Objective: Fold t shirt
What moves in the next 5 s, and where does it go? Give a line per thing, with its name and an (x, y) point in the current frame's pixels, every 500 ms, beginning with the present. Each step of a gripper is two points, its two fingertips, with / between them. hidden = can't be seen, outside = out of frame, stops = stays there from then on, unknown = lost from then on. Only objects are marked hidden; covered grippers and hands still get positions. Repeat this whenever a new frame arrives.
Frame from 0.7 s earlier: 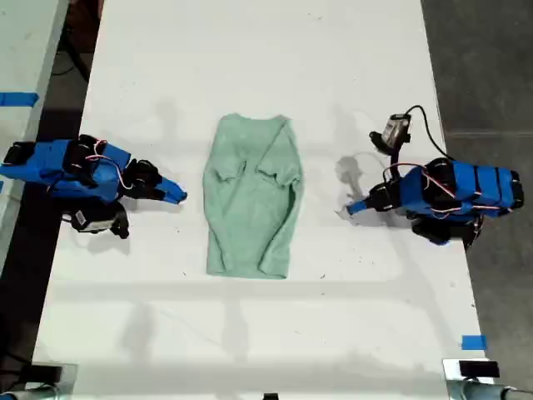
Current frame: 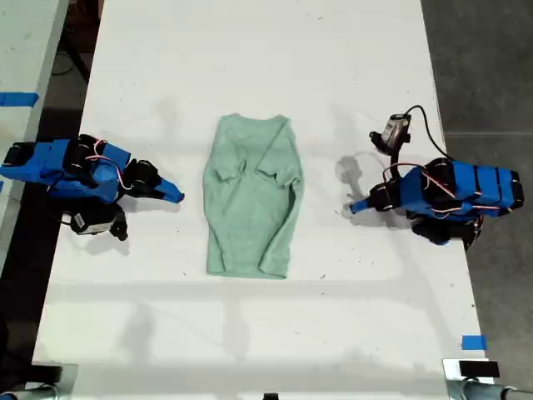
mint green t-shirt: (252, 197) (252, 197) (252, 197) (252, 197) (252, 197) (252, 197) (252, 197) (252, 197) (252, 190) (251, 172) (252, 162)
robot's left gripper: (180, 203)/(180, 203) (178, 204)/(178, 204) (188, 218)/(188, 218) (200, 251)/(207, 251) (213, 248)/(227, 249) (218, 242)/(232, 242) (212, 246)/(226, 247) (220, 252)/(230, 253) (221, 250)/(222, 250) (225, 183)/(226, 183) (222, 145)/(232, 145)
robot's right gripper: (359, 209)/(356, 210) (363, 207)/(362, 207) (344, 208)/(344, 208) (303, 247)/(298, 248) (298, 258)/(278, 261) (296, 260)/(278, 262) (294, 262)/(275, 265) (288, 266)/(275, 268) (287, 255)/(284, 256) (278, 177)/(276, 178) (284, 140)/(279, 141)

